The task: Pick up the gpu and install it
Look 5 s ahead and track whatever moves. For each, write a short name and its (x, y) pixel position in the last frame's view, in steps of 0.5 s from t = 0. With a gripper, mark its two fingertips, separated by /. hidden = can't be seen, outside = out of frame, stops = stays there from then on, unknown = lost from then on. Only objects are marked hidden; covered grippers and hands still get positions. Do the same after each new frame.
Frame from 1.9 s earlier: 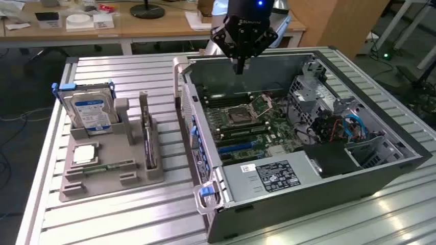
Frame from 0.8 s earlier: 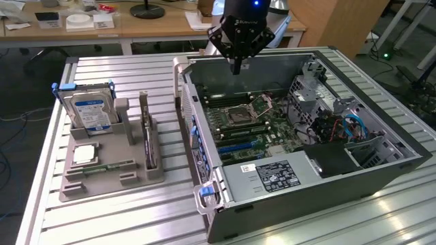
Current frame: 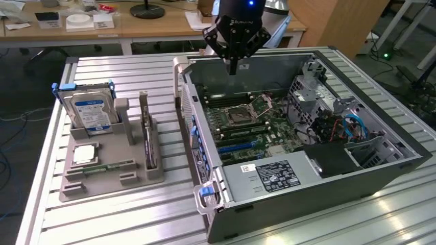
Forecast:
gripper: (231, 73)/(230, 73) (228, 74)/(228, 74) (226, 74)/(226, 74) (224, 74)/(224, 74) (223, 74)/(223, 74) (222, 75)/(222, 75) (221, 75)/(221, 75) (220, 75)/(220, 75) (219, 75)/(218, 75) stops

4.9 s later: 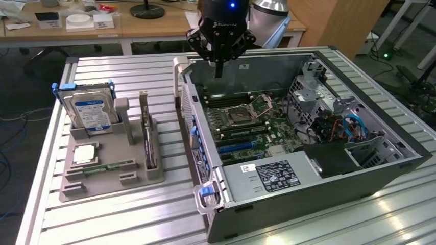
gripper: (217, 76)/(216, 76) (216, 76)/(215, 76) (215, 77)/(214, 77) (214, 77)/(213, 77) (213, 77)/(212, 77) (212, 77)/(211, 77) (211, 78)/(210, 78) (210, 78)/(209, 78) (208, 78)/(208, 78) stops

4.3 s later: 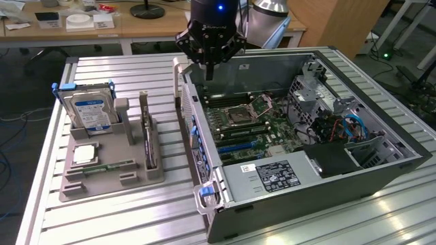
gripper: (208, 79)/(208, 79) (207, 79)/(206, 79) (206, 79)/(205, 79) (205, 79)/(204, 80) (203, 80)/(203, 80) (202, 80)/(202, 80) (201, 81)/(201, 81) (200, 81)/(200, 81) (199, 81)/(199, 81) stops

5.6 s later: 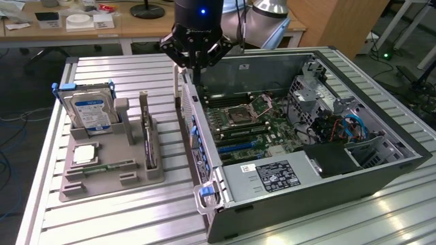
gripper: (195, 82)/(195, 82) (194, 83)/(194, 83) (193, 83)/(193, 83) (192, 84)/(191, 84) (190, 84)/(190, 84) (189, 85)/(189, 85) (188, 85)/(187, 85) (186, 85)/(186, 85) (185, 86)/(185, 86) stops

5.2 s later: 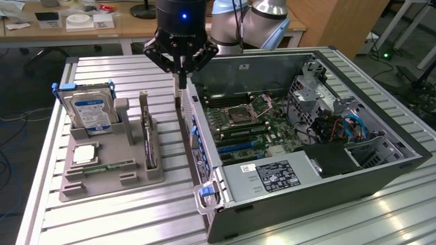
gripper: (182, 87)/(182, 87) (181, 88)/(180, 88) (179, 88)/(179, 88) (178, 89)/(177, 89) (176, 89)/(176, 89) (174, 90)/(174, 90) (173, 90)/(173, 90) (172, 91)/(172, 91) (171, 91)/(170, 91) stops

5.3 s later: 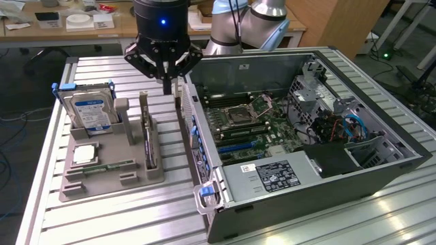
gripper: (168, 93)/(167, 93) (166, 93)/(166, 93) (165, 94)/(165, 94) (164, 94)/(163, 94) (162, 95)/(162, 95) (161, 96)/(161, 96) (160, 96)/(160, 96) (159, 97)/(158, 97) (157, 98)/(157, 98) stops

